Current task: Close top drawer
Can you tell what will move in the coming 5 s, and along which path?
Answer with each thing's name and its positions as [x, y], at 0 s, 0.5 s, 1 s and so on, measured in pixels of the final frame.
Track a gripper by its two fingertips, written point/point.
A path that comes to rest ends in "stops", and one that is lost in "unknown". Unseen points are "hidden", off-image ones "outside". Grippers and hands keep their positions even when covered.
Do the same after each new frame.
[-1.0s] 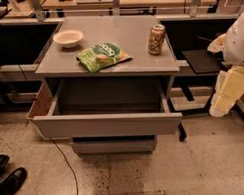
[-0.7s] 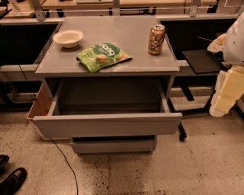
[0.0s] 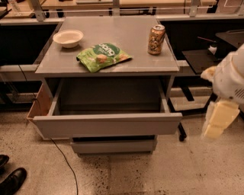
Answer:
gray drawer: [108, 107] [108, 107] [108, 107] [108, 107] [108, 107] [108, 107] [108, 107] [108, 107] [108, 105] [108, 100] [108, 95]
robot gripper with yellow fingers: [208, 138]/[202, 75] [196, 156]/[191, 96] [190, 164]/[185, 106] [181, 168]/[179, 112] [165, 169]/[164, 123] [148, 171]/[150, 134] [142, 161]/[145, 136] [142, 145]/[144, 134] [138, 131]/[140, 127] [132, 122]/[134, 118] [127, 113]/[129, 109]

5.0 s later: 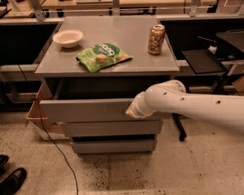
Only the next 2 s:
gray drawer: [108, 95] [108, 91] [108, 89] stops
robot gripper with yellow fingers: [127, 113]/[129, 109] [123, 105]/[126, 101] [122, 101]/[124, 97] [126, 102]/[128, 98] [137, 107]/[140, 103]

